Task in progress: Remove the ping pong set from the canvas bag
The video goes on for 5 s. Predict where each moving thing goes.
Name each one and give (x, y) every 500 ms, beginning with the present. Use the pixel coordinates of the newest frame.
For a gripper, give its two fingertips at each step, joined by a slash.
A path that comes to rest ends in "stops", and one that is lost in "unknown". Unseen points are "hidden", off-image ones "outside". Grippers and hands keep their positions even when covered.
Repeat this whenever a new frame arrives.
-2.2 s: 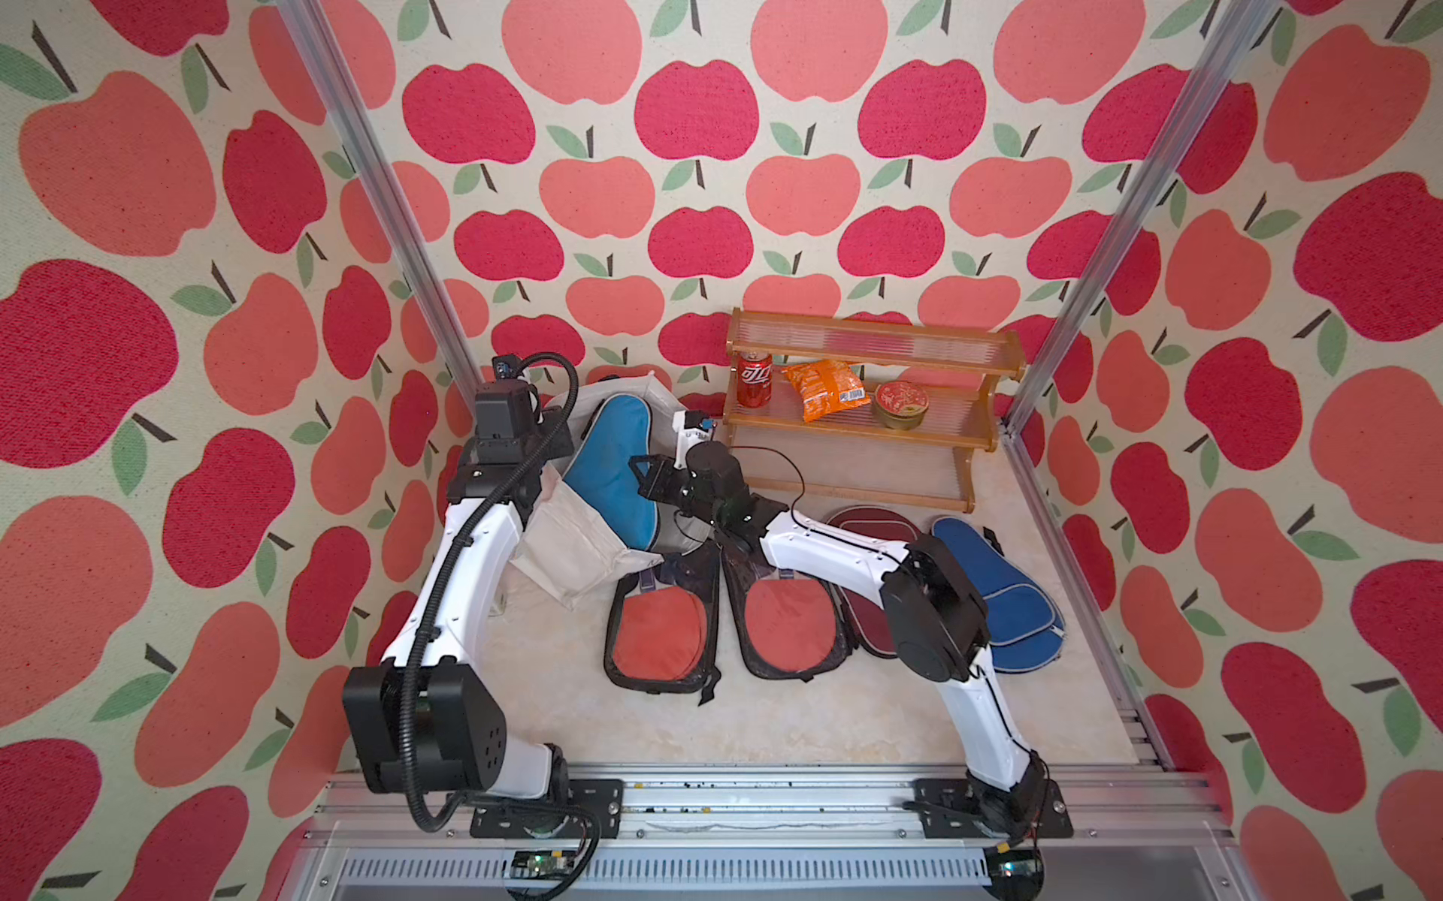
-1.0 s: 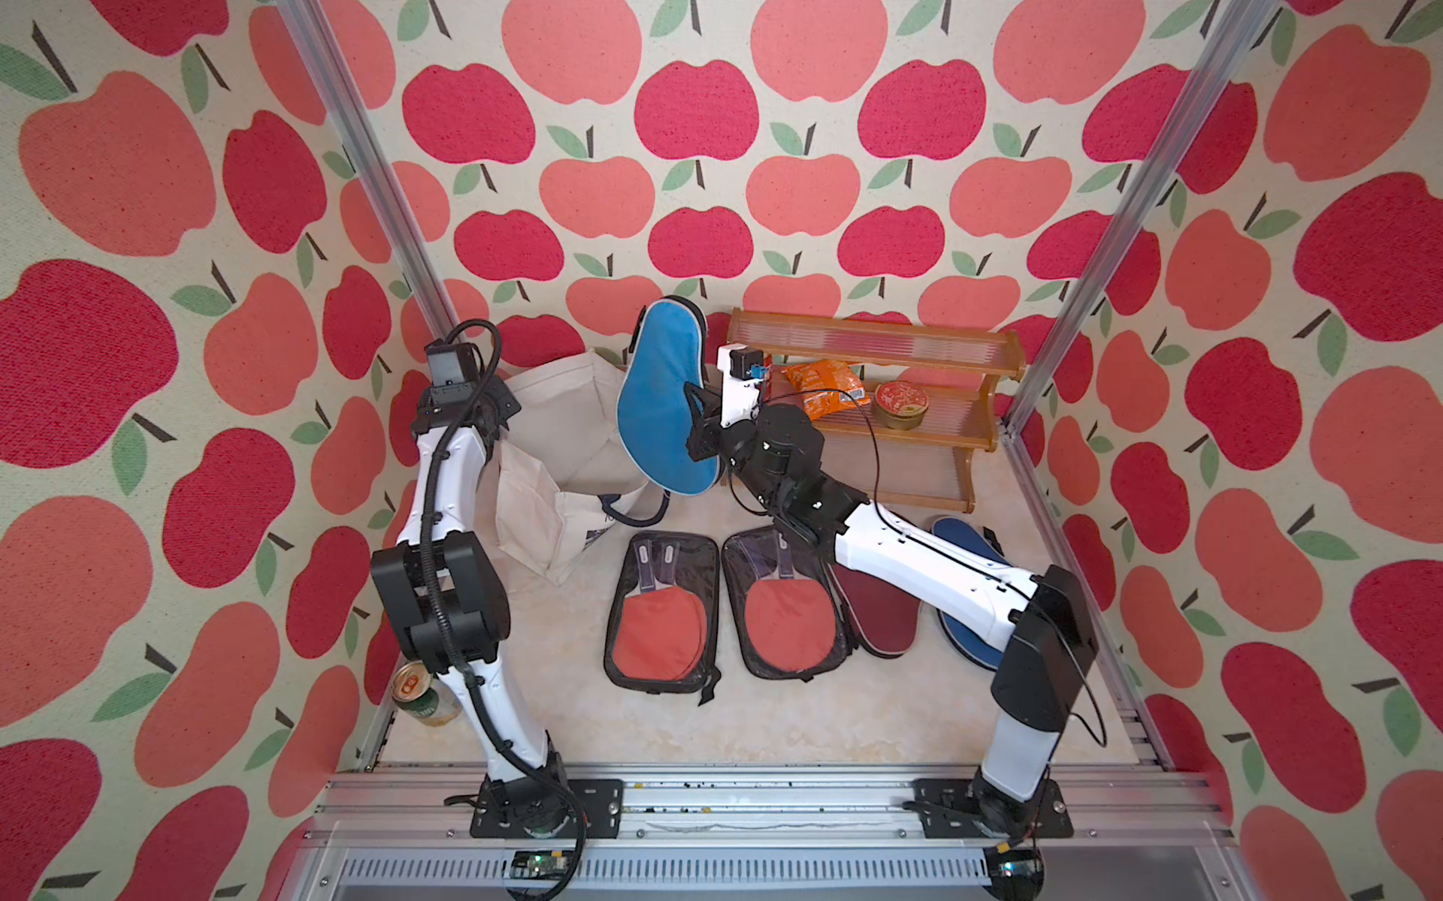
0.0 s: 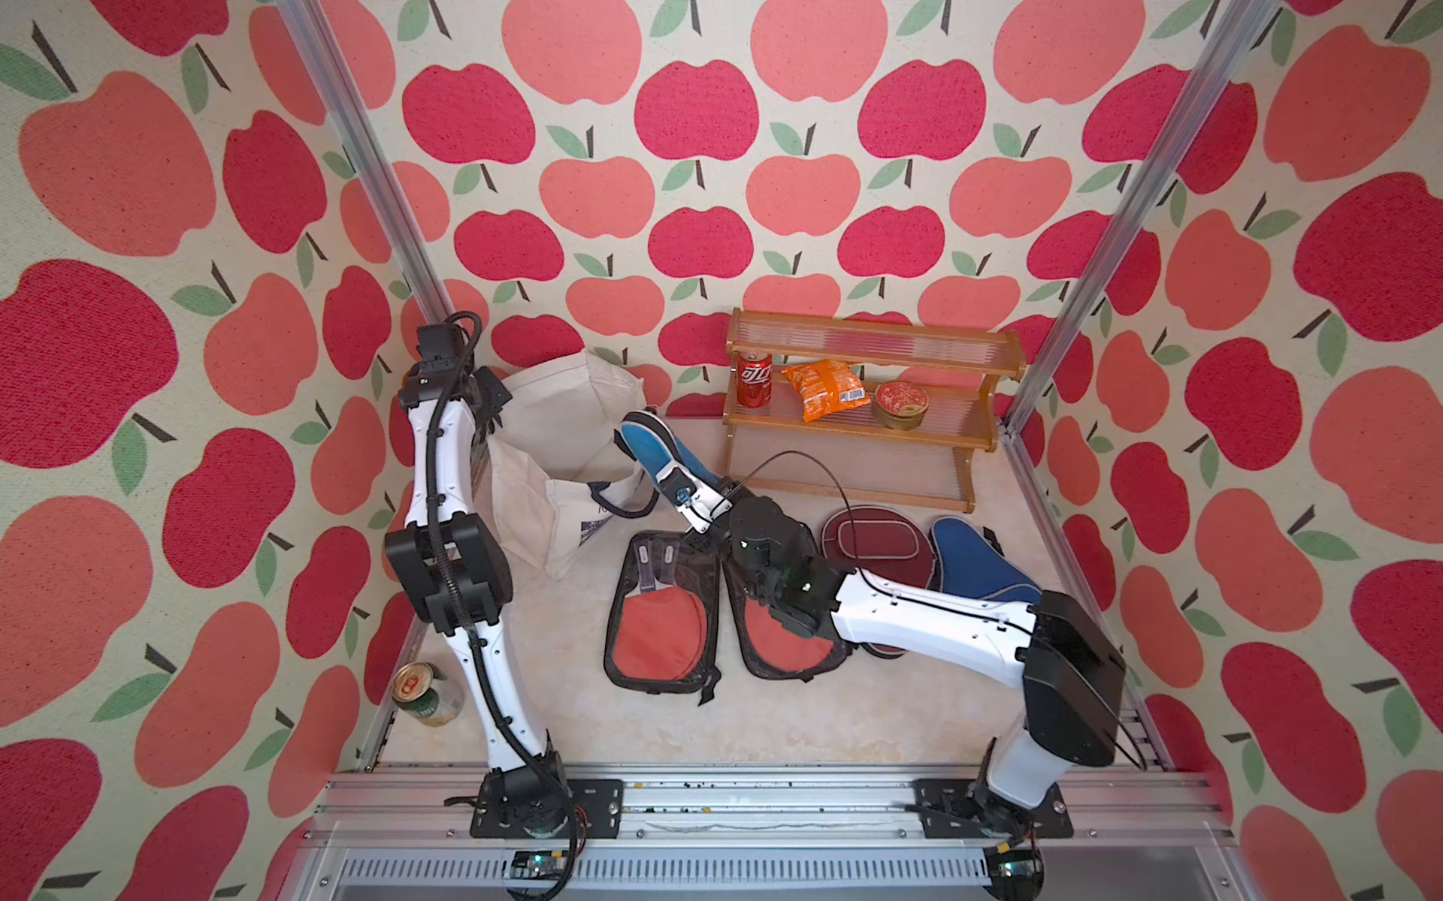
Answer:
teal paddle case: (672, 466) (646, 525) (641, 556) (637, 535) (636, 517) (644, 498) (652, 485) (652, 479) (656, 498) stops
cream canvas bag: (566, 460) (566, 460) (566, 458) (566, 453) (566, 448) (566, 438) (562, 429) stops
robot's right gripper: (685, 475)/(688, 472) (646, 535)/(648, 531) (622, 575)/(622, 572) (615, 548)/(614, 546) (618, 524)/(617, 521) (628, 503)/(627, 500) (639, 491)/(639, 489) (639, 491)/(639, 471) (644, 521)/(652, 475) (654, 526)/(672, 477) (628, 510)/(654, 464)

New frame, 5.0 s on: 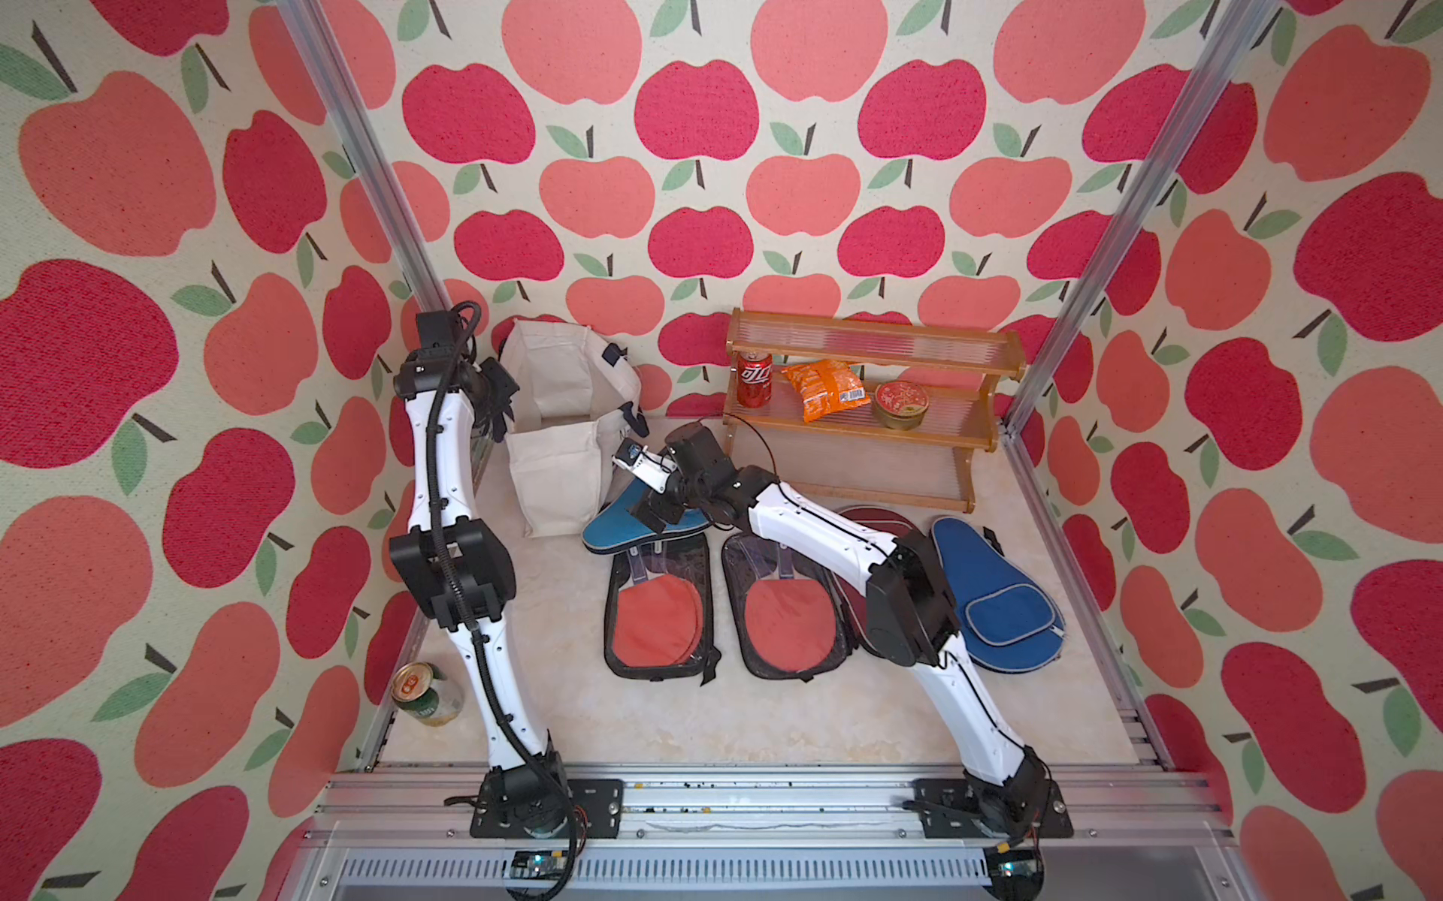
robot's left gripper: (504, 397)/(505, 397) (503, 399)/(504, 398) (486, 401)/(510, 380) (484, 371)/(533, 338) (527, 423)/(584, 397) (556, 484)/(611, 458) (589, 537)/(638, 510) (619, 545)/(665, 519) (629, 554)/(674, 529) (634, 548)/(679, 524) (637, 541)/(681, 518)
robot's right gripper: (628, 510)/(654, 464) (655, 546)/(687, 511) (664, 539)/(698, 513) (663, 532)/(696, 510) (657, 514)/(689, 497) (653, 488)/(686, 475) (693, 475)/(729, 464) (690, 584)/(724, 560) (666, 630)/(696, 604) (684, 640)/(714, 615) (699, 652)/(727, 628)

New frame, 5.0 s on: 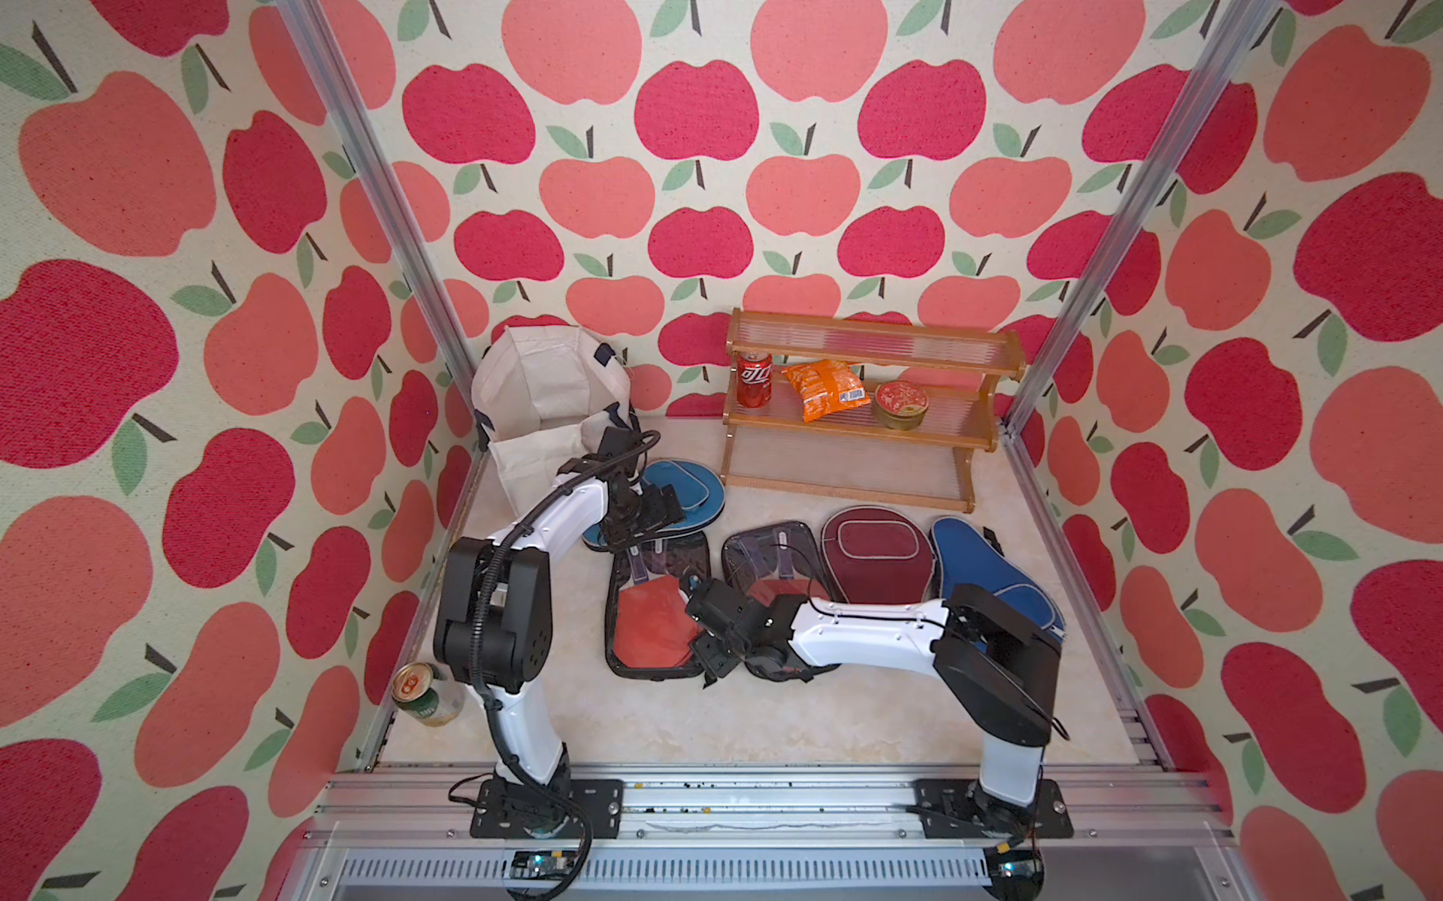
robot's left gripper: (637, 541)/(681, 518) (638, 531)/(682, 509) (637, 526)/(681, 505) (633, 524)/(676, 503) (633, 524)/(677, 503) (632, 550)/(677, 527) (629, 566)/(674, 543) (625, 552)/(669, 529) (629, 527)/(673, 505) (619, 473)/(668, 453) (570, 483)/(629, 476)
robot's right gripper: (699, 652)/(727, 628) (702, 662)/(728, 637) (705, 669)/(730, 645) (717, 684)/(740, 658) (716, 673)/(741, 647) (700, 662)/(726, 638) (699, 665)/(724, 641) (699, 667)/(724, 644) (699, 667)/(725, 644) (723, 583)/(769, 551) (861, 523)/(923, 504)

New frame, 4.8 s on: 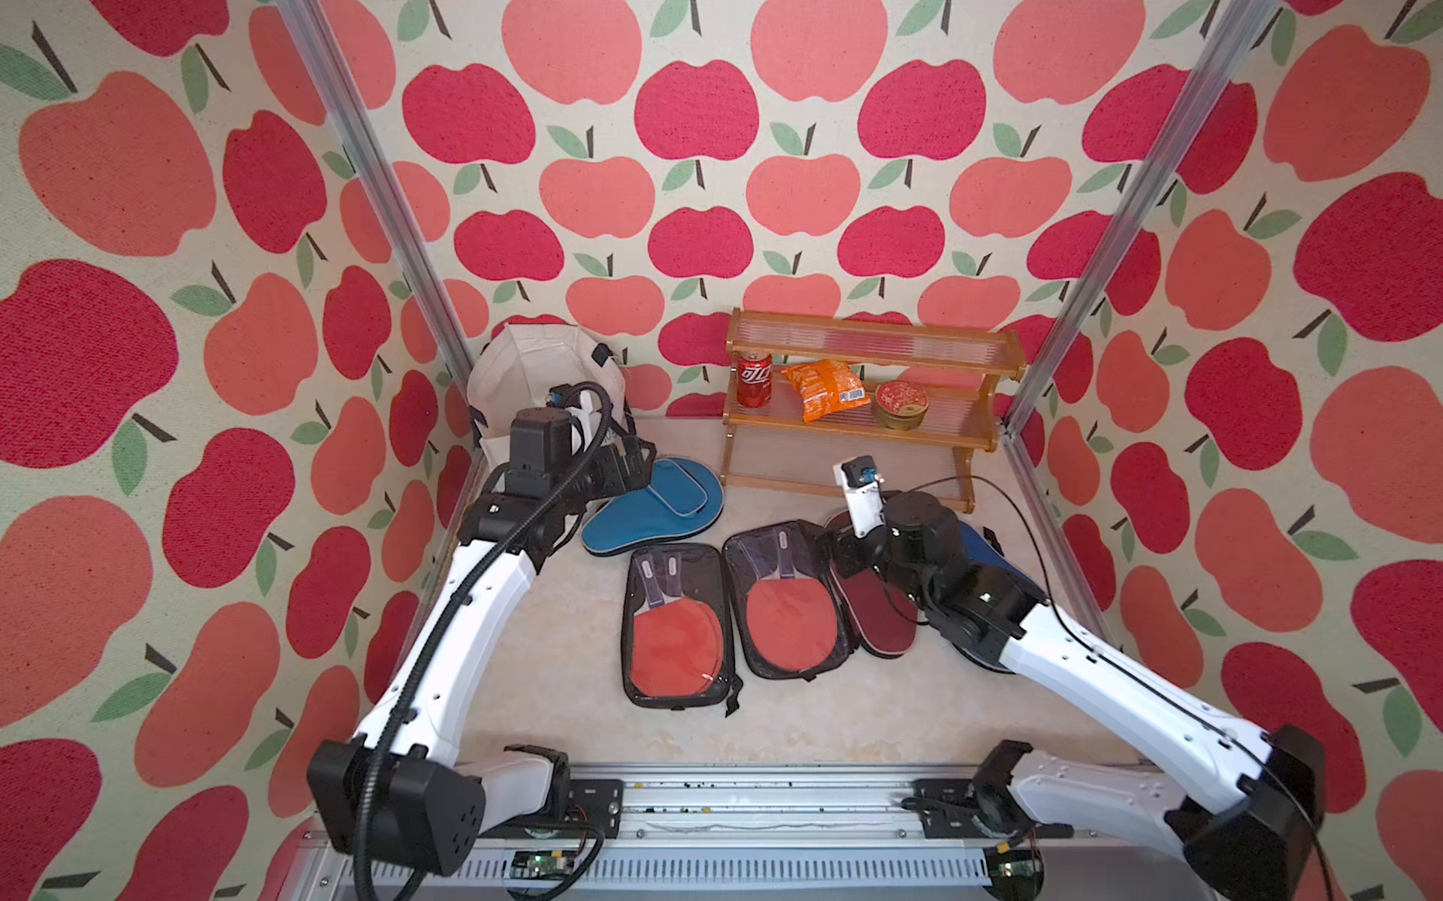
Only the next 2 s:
robot's left gripper: (595, 462)/(649, 450) (549, 521)/(610, 515) (541, 546)/(596, 537) stops
robot's right gripper: (799, 525)/(854, 499) (918, 547)/(983, 541) (938, 552)/(998, 557) (932, 556)/(989, 560) (915, 540)/(969, 537)

